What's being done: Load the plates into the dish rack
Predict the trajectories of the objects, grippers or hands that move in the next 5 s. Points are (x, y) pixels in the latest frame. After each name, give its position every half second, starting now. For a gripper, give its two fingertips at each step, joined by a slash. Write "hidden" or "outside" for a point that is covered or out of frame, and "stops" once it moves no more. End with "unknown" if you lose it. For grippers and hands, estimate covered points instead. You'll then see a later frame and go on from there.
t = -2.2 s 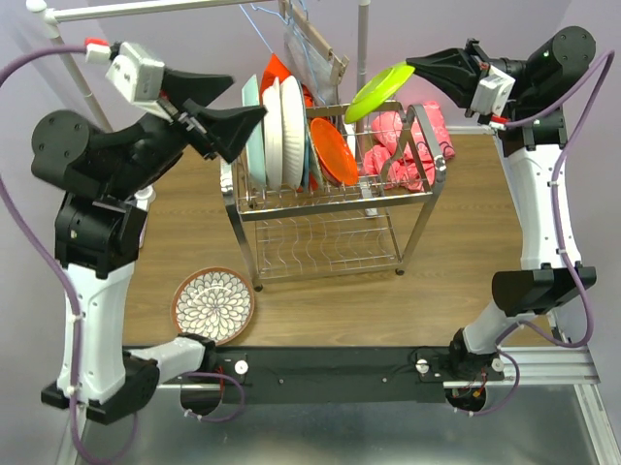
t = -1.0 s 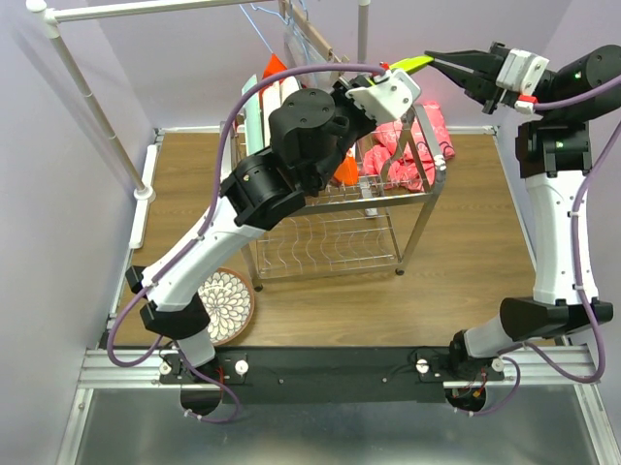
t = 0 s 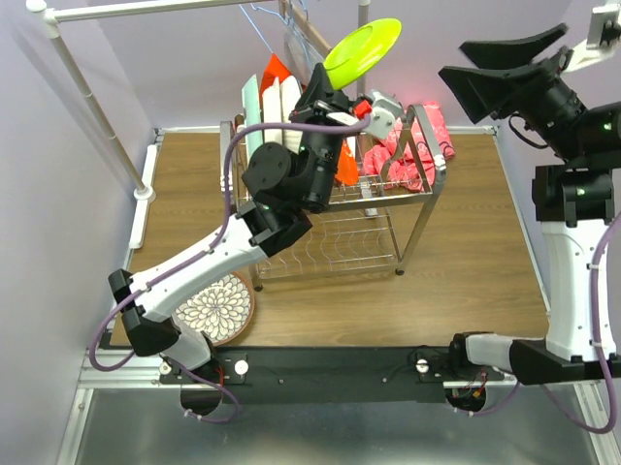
lime green plate: (362, 54) (360, 59) (378, 66) (384, 68) (404, 53) (433, 38) (387, 86) (367, 117) (359, 127) (361, 123) (361, 135)
robot's left gripper: (323, 68)/(326, 69) (322, 73)/(325, 74) (345, 79)/(348, 81) (352, 80)/(354, 81) (342, 102)/(357, 114) (309, 66)/(347, 84) (216, 58)/(263, 63) (211, 94)/(253, 97) (199, 105)/(239, 105) (198, 107)/(237, 108) (196, 116)/(234, 115)
robot's right gripper: (444, 64)/(462, 42) (423, 40)/(413, 54) (423, 40)/(410, 55) (403, 58)/(403, 58) (426, 43)/(425, 43) (452, 34)/(452, 34) (391, 91)/(391, 92) (371, 118)/(371, 118) (358, 132)/(358, 132) (364, 119)/(365, 119) (357, 137)/(367, 135)

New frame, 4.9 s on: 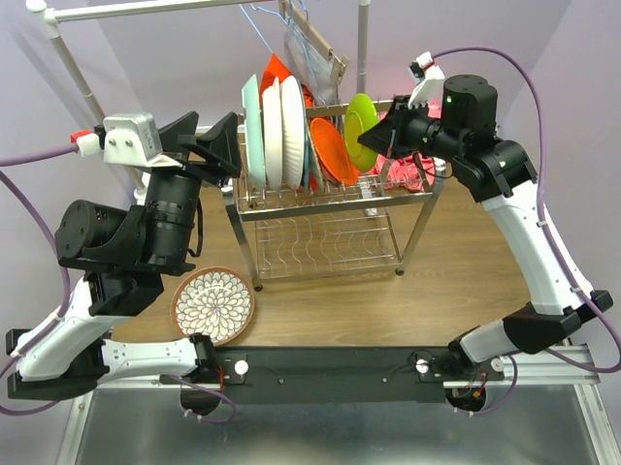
lime green plate: (361, 133) (362, 142) (352, 148) stops
robot's left gripper: (196, 113)/(235, 113) (191, 117)/(229, 116) (191, 117)/(228, 116) (190, 119)/(227, 117) (177, 106)/(218, 99) (154, 86)/(194, 77) (160, 121)/(194, 111) (169, 153)/(199, 140) (177, 171)/(204, 157) (189, 188)/(213, 172) (202, 230)/(219, 209)
robot's right gripper: (361, 135)/(363, 135) (348, 142)/(359, 139) (342, 145)/(353, 140) (344, 136)/(361, 127) (361, 100)/(389, 86) (384, 92)/(409, 82) (382, 113)/(399, 103) (369, 127)/(383, 112) stops

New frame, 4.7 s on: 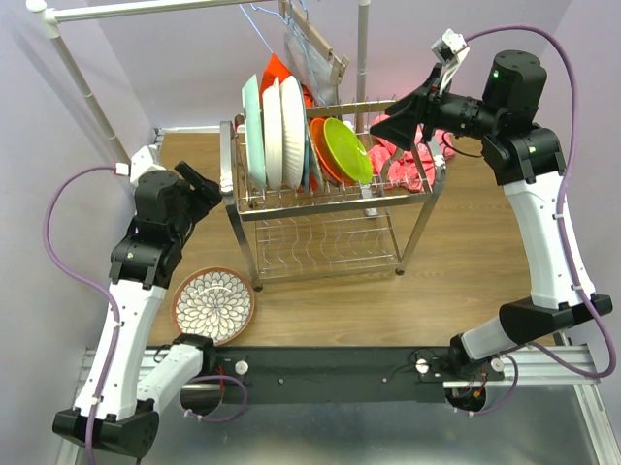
flower-patterned plate with brown rim: (213, 306) (213, 306) (213, 306) (213, 306) (213, 306) (213, 307) (202, 291) (189, 266) (175, 236) (156, 194) (148, 140)
robot's left gripper: (194, 200)/(216, 182) (204, 246)/(219, 225) (212, 265)/(223, 246) (216, 279)/(226, 266) (216, 280)/(225, 270) (216, 281)/(226, 272) (215, 283)/(221, 279) (212, 237)/(212, 237) (188, 202)/(188, 202) (168, 172)/(168, 172) (165, 136)/(165, 136)
robot's right gripper: (370, 127)/(384, 110) (372, 131)/(388, 113) (374, 134)/(391, 115) (378, 134)/(396, 116) (381, 136)/(399, 117) (382, 136)/(400, 118) (382, 134)/(400, 116) (382, 133)/(401, 116) (383, 128)/(401, 110) (381, 123)/(399, 104) (382, 117)/(400, 97)

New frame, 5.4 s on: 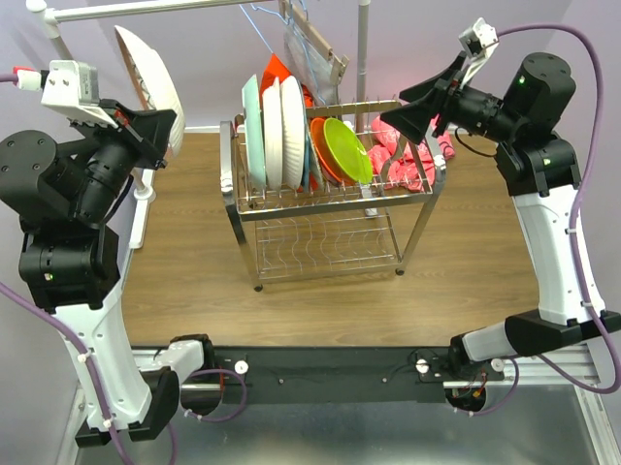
flower-patterned plate with brown rim: (150, 95) (180, 65) (198, 45) (223, 20) (234, 21) (246, 21) (272, 30) (297, 39) (307, 42) (325, 51) (329, 56)
robot's left gripper: (170, 107)/(170, 107) (189, 96)/(189, 96) (196, 79)/(196, 79) (234, 54)/(234, 54) (264, 39)/(264, 39) (289, 49)/(289, 49) (311, 65)/(311, 65) (336, 89)/(336, 89) (338, 92)/(338, 92) (356, 102)/(356, 102) (361, 110)/(361, 110)
robot's right gripper: (382, 113)/(400, 92) (383, 96)/(401, 75) (384, 88)/(403, 66) (385, 78)/(404, 56) (391, 59)/(409, 45) (384, 28)/(395, 26) (376, 20)/(386, 17) (379, 16)/(390, 9) (372, 31)/(380, 27) (381, 35)/(389, 29) (377, 40)/(381, 40)

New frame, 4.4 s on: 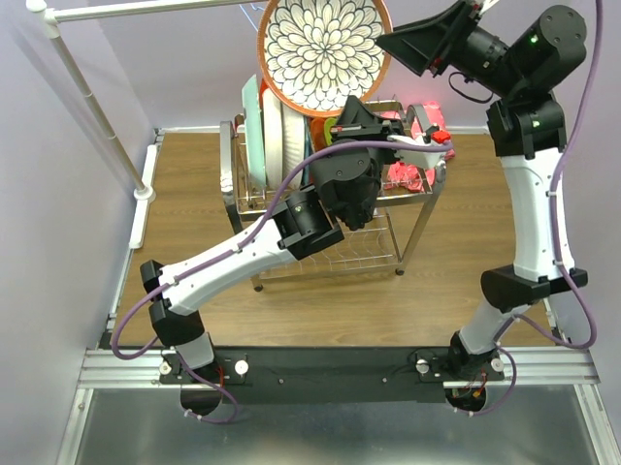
flower-patterned plate with brown rim: (324, 49) (328, 54) (331, 58) (336, 55) (346, 44) (360, 34) (386, 27) (421, 21) (427, 27) (426, 40) (418, 50)
robot's left gripper: (354, 101)/(354, 101) (360, 108)/(360, 108) (363, 114)/(363, 114) (363, 107)/(365, 112) (368, 98)/(372, 107) (367, 92)/(376, 111) (369, 94)/(382, 120) (360, 87)/(385, 114) (265, 28)/(325, 40) (283, 0)/outside (362, 59)/(381, 53)
robot's right gripper: (377, 36)/(386, 30) (376, 41)/(383, 40) (372, 45)/(372, 45) (377, 42)/(377, 42) (383, 38)/(383, 38) (397, 32)/(397, 33) (424, 21)/(424, 21) (452, 23)/(452, 23) (458, 31)/(458, 31) (458, 34)/(458, 35) (456, 39)/(456, 39)

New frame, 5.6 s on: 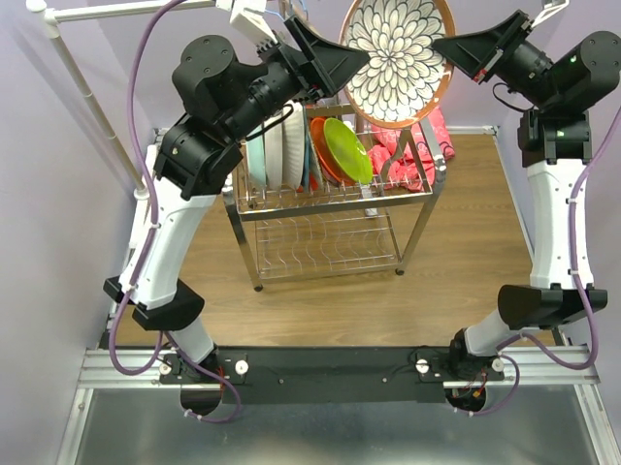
flower-patterned plate with brown rim: (398, 59) (372, 62) (364, 64) (353, 50) (355, 49) (373, 57) (382, 62) (383, 56) (396, 34) (398, 37) (388, 62)
robot's left gripper: (344, 59)/(366, 50) (335, 63)/(342, 61) (327, 67)/(336, 65) (318, 57)/(325, 54) (321, 56)/(328, 51) (345, 69)/(352, 65) (350, 68)/(357, 64) (340, 69)/(350, 64) (296, 23)/(315, 6) (198, 32)/(217, 17) (197, 69)/(222, 56)
robot's right gripper: (435, 39)/(435, 39) (418, 39)/(418, 39) (419, 32)/(431, 24) (423, 83)/(454, 31) (404, 126)/(422, 71) (368, 136)/(374, 103) (377, 97)/(379, 91) (369, 97)/(371, 93) (375, 84)/(377, 79) (414, 20)/(420, 14) (377, 60)/(381, 58)

